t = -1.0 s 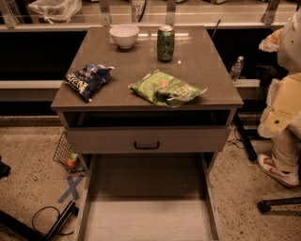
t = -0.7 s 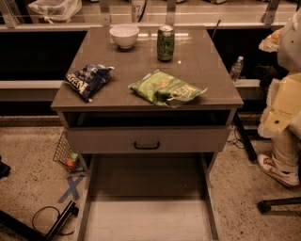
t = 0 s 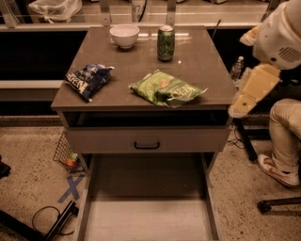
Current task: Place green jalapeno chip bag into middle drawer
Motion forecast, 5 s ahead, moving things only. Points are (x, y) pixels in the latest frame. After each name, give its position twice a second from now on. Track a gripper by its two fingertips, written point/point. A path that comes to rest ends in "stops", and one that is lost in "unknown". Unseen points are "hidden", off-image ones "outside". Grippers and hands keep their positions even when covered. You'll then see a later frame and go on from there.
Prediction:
green jalapeno chip bag: (166, 89) (166, 89) (166, 89) (166, 89) (166, 89) (165, 88) (164, 88) (165, 82) (166, 77) (174, 103) (177, 132)
robot gripper with yellow fingers: (236, 116)/(231, 111) (219, 111)/(216, 106) (201, 107)/(198, 101) (182, 102)/(180, 97) (164, 98)/(162, 92) (160, 96)/(160, 90) (157, 93)/(158, 88) (157, 86)/(159, 80) (158, 79)/(160, 73) (167, 104)/(170, 96) (173, 133)/(176, 124)

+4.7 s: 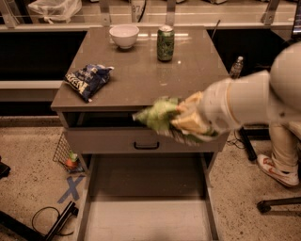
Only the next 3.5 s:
green jalapeno chip bag: (176, 121) (178, 138) (165, 159) (147, 180) (136, 195) (136, 192) stops
robot gripper with yellow fingers: (172, 122)/(175, 114) (173, 138)/(177, 129) (161, 160)/(164, 152) (144, 181)/(147, 174) (133, 196)/(135, 190) (134, 192)/(136, 187) stops

